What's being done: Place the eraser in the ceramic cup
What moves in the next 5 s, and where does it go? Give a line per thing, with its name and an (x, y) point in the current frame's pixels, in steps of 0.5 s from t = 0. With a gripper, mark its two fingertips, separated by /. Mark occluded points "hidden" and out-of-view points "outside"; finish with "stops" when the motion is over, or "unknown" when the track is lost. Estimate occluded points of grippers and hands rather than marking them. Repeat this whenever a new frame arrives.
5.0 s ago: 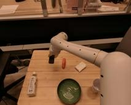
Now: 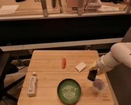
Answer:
black eraser: (93, 74) (93, 74) (94, 75) (94, 76) (95, 77) (95, 78) (96, 79) (96, 80) (96, 81) (97, 82) (97, 83)
robot's right gripper: (94, 72)/(93, 72) (95, 74)/(94, 74) (96, 75)/(95, 74) (97, 75)/(95, 75) (97, 76)/(96, 75) (97, 76)/(96, 76) (97, 77)/(96, 77) (98, 78)/(97, 77) (98, 79)/(97, 78) (99, 81)/(97, 80) (99, 81)/(97, 81)

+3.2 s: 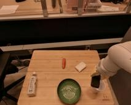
black eraser: (96, 79) (96, 80) (97, 81) (97, 82) (97, 83) (97, 83) (97, 83) (98, 83) (99, 82) (99, 81) (99, 80)
robot's right gripper: (97, 77)/(96, 77) (98, 78)/(97, 78) (98, 80)/(97, 79) (99, 81)/(97, 80) (100, 81)/(97, 80) (99, 81)/(97, 81) (99, 82)/(97, 81) (98, 82)/(97, 82) (100, 80)/(99, 80) (100, 80)/(99, 80) (103, 79)/(94, 78)

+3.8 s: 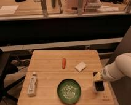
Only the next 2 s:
black eraser: (99, 82) (99, 81) (99, 80) (99, 79) (99, 83)
robot's right gripper: (100, 81)/(99, 81) (100, 80)/(99, 80) (101, 80)/(96, 79) (106, 79)/(93, 76) (107, 79)/(94, 76)

